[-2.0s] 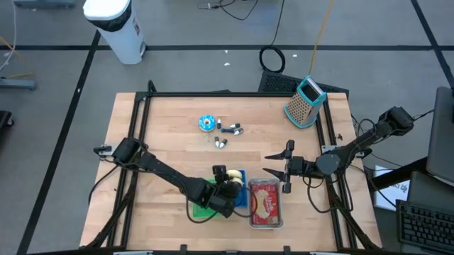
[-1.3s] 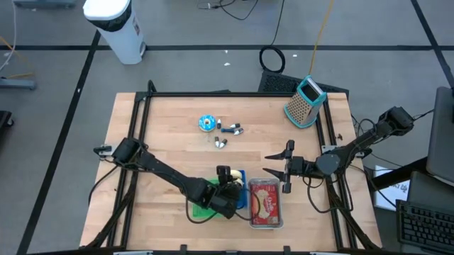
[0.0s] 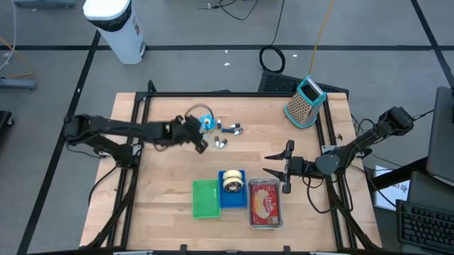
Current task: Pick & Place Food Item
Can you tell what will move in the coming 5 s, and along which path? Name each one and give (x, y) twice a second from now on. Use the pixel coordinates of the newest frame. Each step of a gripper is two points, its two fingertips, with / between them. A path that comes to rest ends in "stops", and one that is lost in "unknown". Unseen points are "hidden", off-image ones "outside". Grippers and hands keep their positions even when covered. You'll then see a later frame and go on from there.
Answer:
blue frosted donut: (207, 123) (207, 123) (207, 123) (206, 123) (209, 121) (214, 132) (219, 164) (225, 195) (232, 195) (233, 192) (234, 192)
robot's left gripper: (200, 128)/(204, 132) (196, 118)/(206, 121) (199, 120)/(208, 123) (200, 123)/(205, 124) (207, 119)/(208, 119) (215, 130)/(215, 131) (218, 157)/(218, 158) (226, 192)/(225, 194) (233, 188)/(233, 191) (234, 186)/(234, 189) (237, 186)/(236, 188)

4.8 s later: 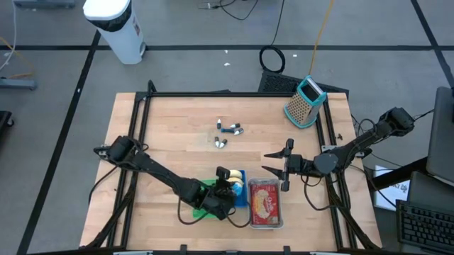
robot's left gripper: (235, 183)/(235, 185) (237, 188)/(237, 191) (237, 188)/(237, 191) (237, 188)/(236, 190) (237, 189)/(237, 191) (238, 190)/(238, 192) (238, 186)/(238, 190) (239, 183)/(238, 194) (236, 181)/(236, 194) (231, 175)/(231, 188) (222, 143)/(228, 155)

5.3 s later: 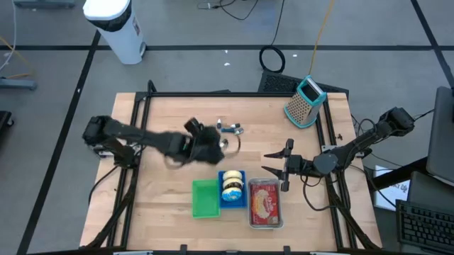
robot's left gripper: (212, 127)/(220, 137) (207, 127)/(216, 133) (210, 130)/(218, 136) (211, 133)/(219, 138) (210, 135)/(219, 140) (206, 136)/(214, 141) (211, 136)/(214, 141) (215, 139)/(216, 142) (215, 139)/(216, 140) (217, 136)/(218, 139) (213, 136)/(218, 145)

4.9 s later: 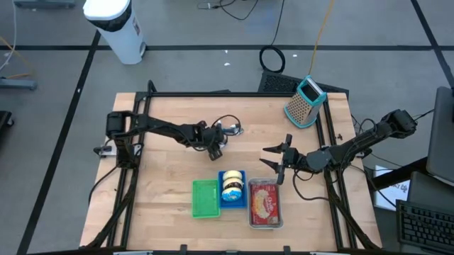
small black and silver piece: (217, 142) (217, 142) (217, 141) (214, 147) (215, 153) (219, 147) (218, 146) (213, 155) (209, 188) (207, 194) (207, 194)
robot's left gripper: (213, 137)/(217, 145) (215, 138)/(218, 145) (214, 139)/(215, 141) (208, 156)/(208, 158) (211, 158)/(213, 162) (209, 154)/(215, 159) (211, 155)/(213, 157) (209, 164)/(210, 167) (205, 194)/(205, 198) (205, 189)/(207, 193) (208, 183)/(211, 193)

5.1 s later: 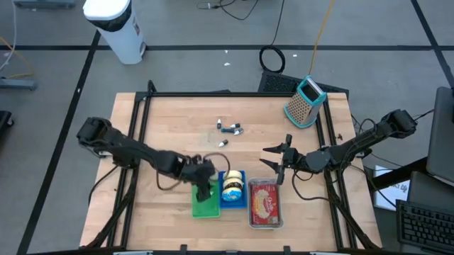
robot's left gripper: (211, 177)/(214, 186) (218, 144)/(223, 153) (225, 145)/(228, 154) (234, 150)/(236, 160) (250, 140)/(251, 151) (246, 115)/(249, 125) (233, 114)/(236, 123) (222, 132)/(226, 140) (221, 134)/(226, 141) (221, 138)/(226, 146) (219, 139)/(224, 147)
robot's right gripper: (260, 158)/(262, 149) (260, 158)/(262, 149) (260, 155)/(262, 146) (259, 155)/(262, 146) (259, 152)/(262, 143) (259, 143)/(262, 135) (262, 121)/(267, 113) (266, 112)/(272, 105) (259, 128)/(263, 121) (255, 143)/(258, 135) (256, 139)/(259, 132)

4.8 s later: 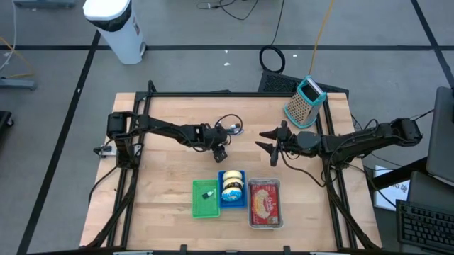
small black and silver piece: (207, 194) (207, 194) (207, 194) (207, 194) (207, 194) (207, 194) (207, 194) (207, 198) (208, 203) stops
small black and silver piece: hidden hidden hidden (221, 145) (211, 168) hidden (203, 189) stops
robot's left gripper: (219, 140)/(224, 148) (220, 142)/(224, 150) (220, 144)/(223, 149) (220, 139)/(221, 142) (211, 163)/(211, 166) (203, 193)/(202, 197) (203, 189)/(203, 193) (207, 179)/(207, 187) (221, 127)/(224, 135) (218, 121)/(224, 125) (217, 122)/(223, 125)

